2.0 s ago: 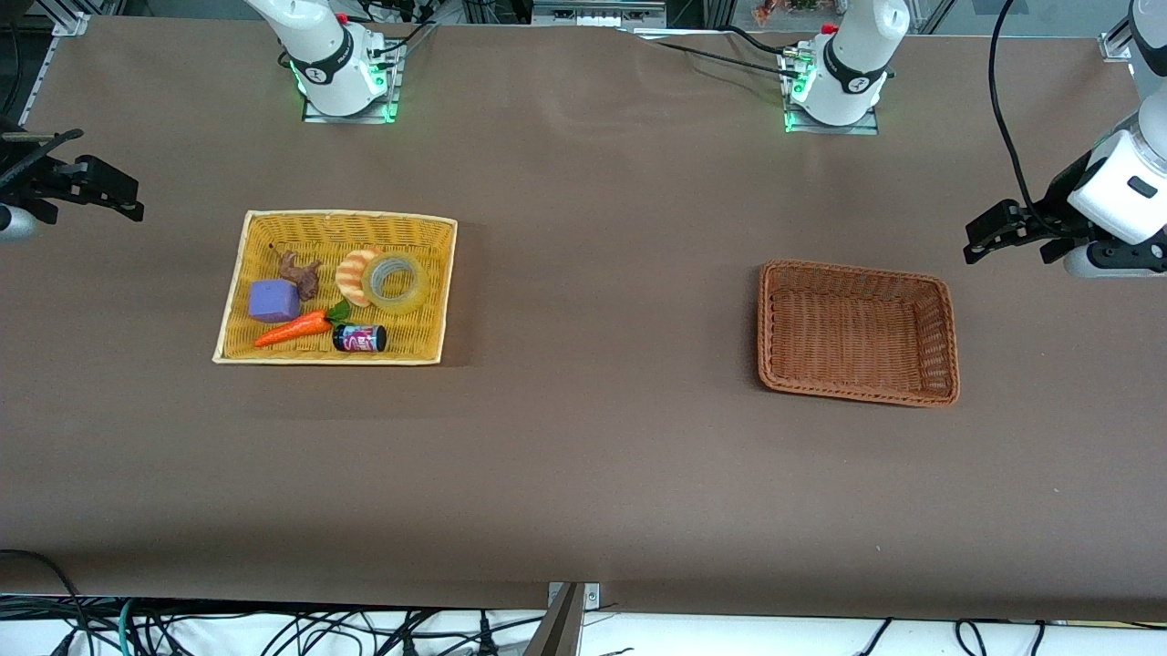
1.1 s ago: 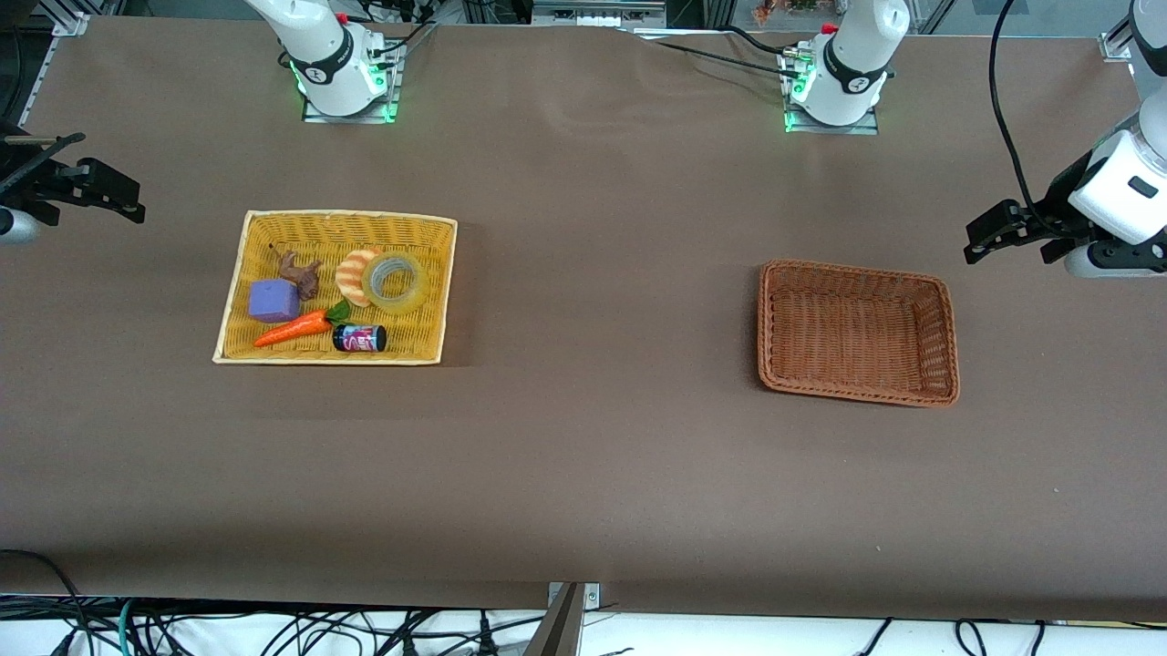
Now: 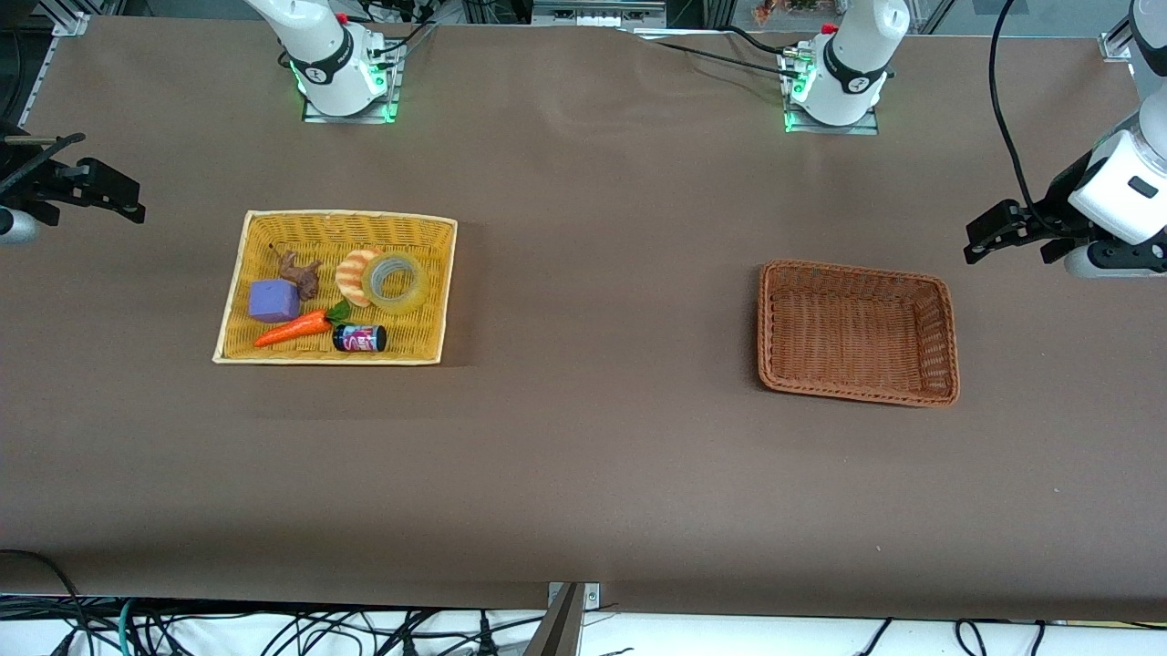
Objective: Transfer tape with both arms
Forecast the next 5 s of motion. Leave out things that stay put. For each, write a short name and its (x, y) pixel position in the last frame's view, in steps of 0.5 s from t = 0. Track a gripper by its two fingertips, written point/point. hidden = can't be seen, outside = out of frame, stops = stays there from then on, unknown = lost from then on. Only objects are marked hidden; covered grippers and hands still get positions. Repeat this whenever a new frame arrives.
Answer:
robot's right gripper: (60, 218)/(139, 216) (60, 218)/(139, 216) (60, 218)/(139, 216) (60, 218)/(139, 216) (60, 219)/(139, 217) (79, 256)/(154, 254) (167, 277)/(231, 282) (278, 298)/(335, 303) (351, 286)/(400, 292) (375, 272)/(422, 278) (382, 271)/(428, 276)

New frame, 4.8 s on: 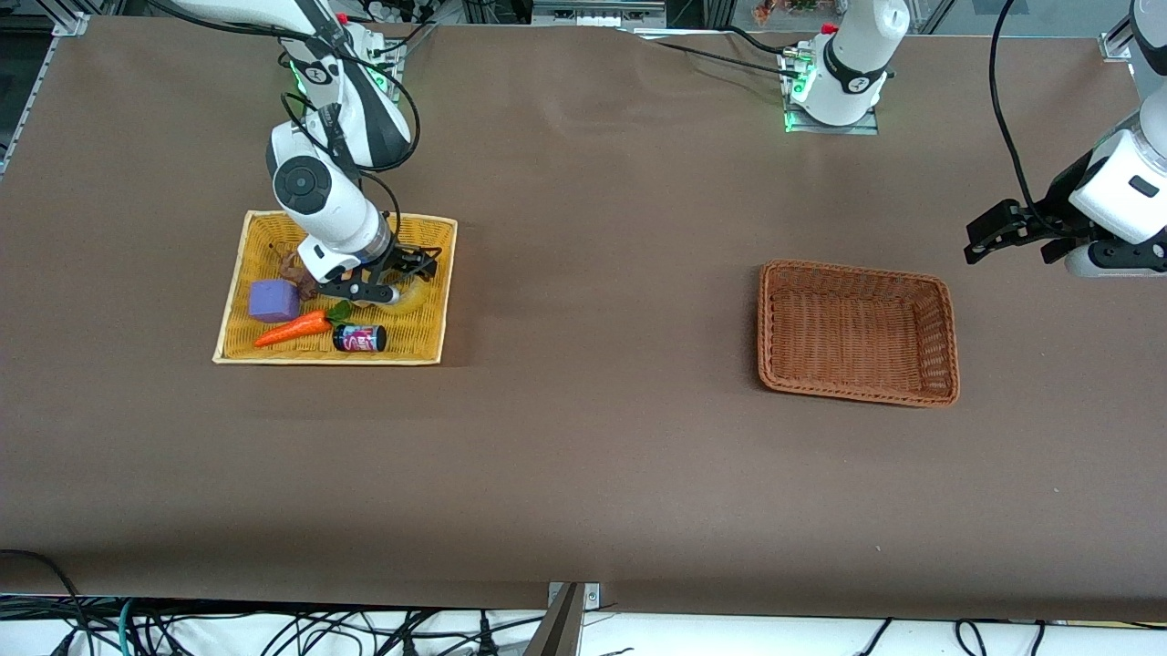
yellowish tape roll: (394, 281) (394, 281) (398, 282) (416, 286) (434, 291) (470, 292) (527, 290) (585, 288) (594, 288) stops
robot's left gripper: (970, 256)/(1041, 256) (970, 256)/(1041, 256) (970, 256)/(1041, 256) (970, 256)/(1041, 256) (970, 256)/(1041, 256) (970, 256)/(1041, 256) (970, 256)/(1041, 256) (970, 256)/(1041, 256) (964, 255)/(1035, 256) (904, 249)/(973, 255) (782, 227)/(846, 246)
robot's right gripper: (379, 271)/(425, 277) (386, 271)/(431, 276) (399, 272)/(436, 276) (412, 279)/(422, 281) (403, 287)/(415, 289) (521, 288)/(534, 290) (597, 290)/(608, 294) (615, 288)/(626, 292) (607, 289)/(628, 297) (536, 319)/(588, 329) (340, 360)/(403, 360)

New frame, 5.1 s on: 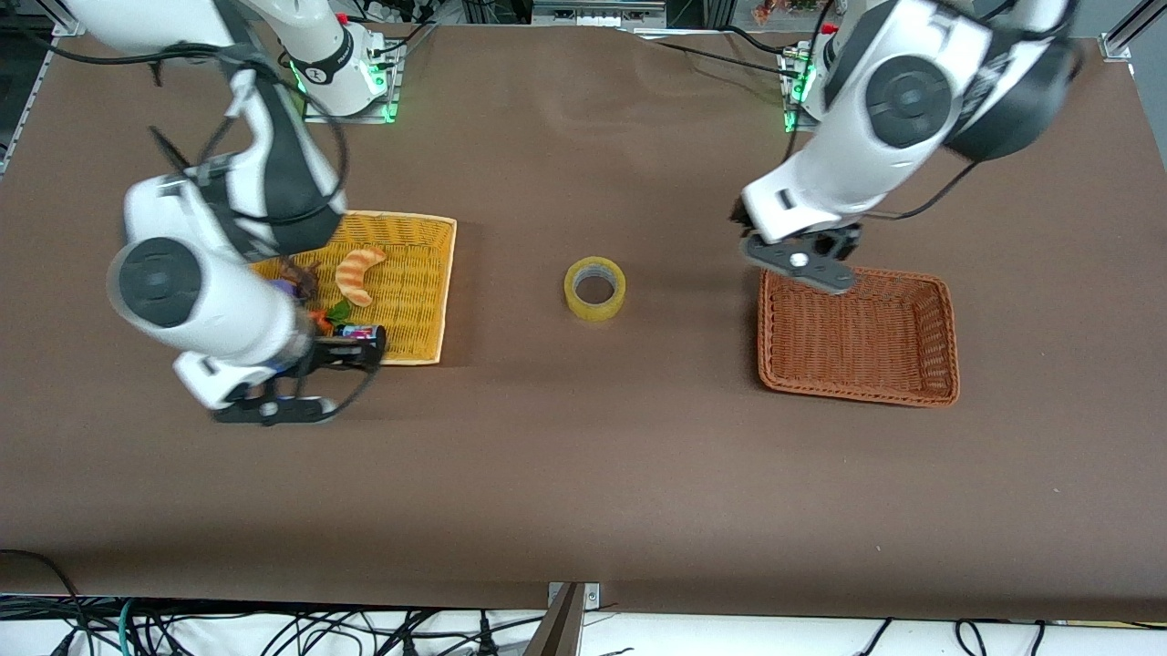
yellowish tape roll: (594, 288) (594, 288) (594, 288) (598, 287) (626, 289) (723, 286) (835, 295) (847, 313) (846, 327) stops
robot's left gripper: (748, 231)/(808, 253) (628, 273)/(674, 298) (593, 279)/(633, 302) (608, 289)/(628, 302) (632, 299)/(641, 305) (739, 302)/(749, 311) (863, 318)/(868, 329) (855, 339)/(858, 350) (849, 338)/(852, 359) (888, 303)/(901, 358) (908, 288)/(949, 339)
robot's right gripper: (304, 366)/(367, 367) (146, 315)/(213, 322) (27, 238)/(110, 239) (43, 235)/(124, 243) (43, 212)/(118, 219) (49, 222)/(122, 230) (53, 226)/(125, 234) stops

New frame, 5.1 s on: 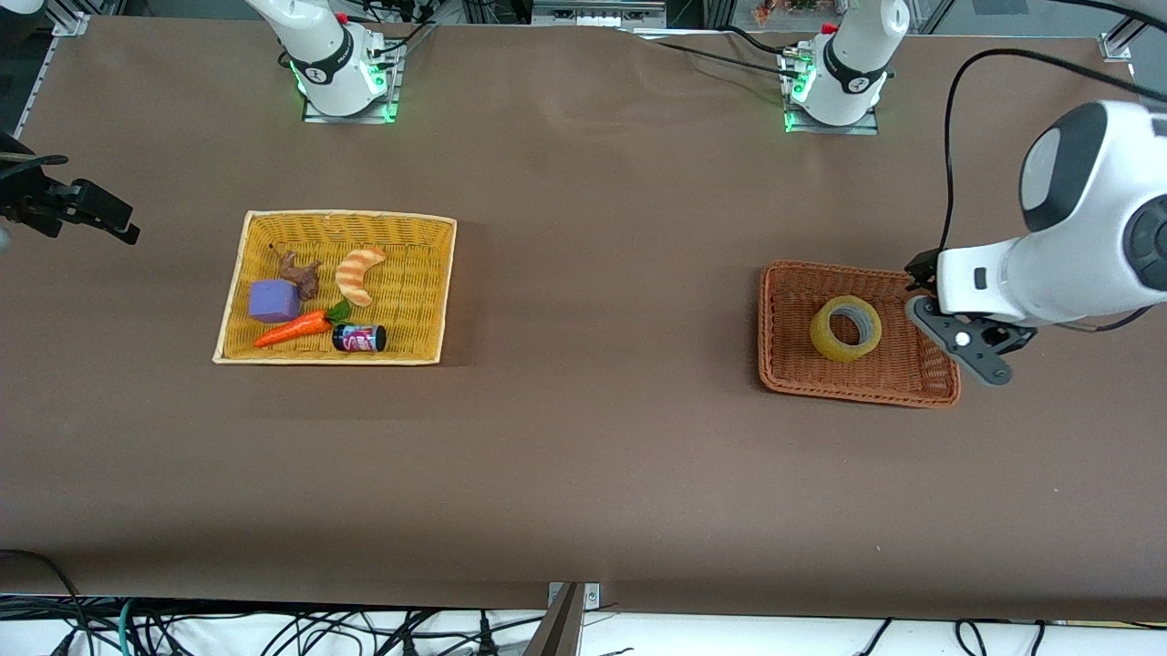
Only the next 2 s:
robot's left gripper: (915, 287)/(965, 332) (965, 294)/(1036, 323) (964, 259)/(1040, 273) (958, 241)/(1034, 255) (957, 232)/(1032, 246)

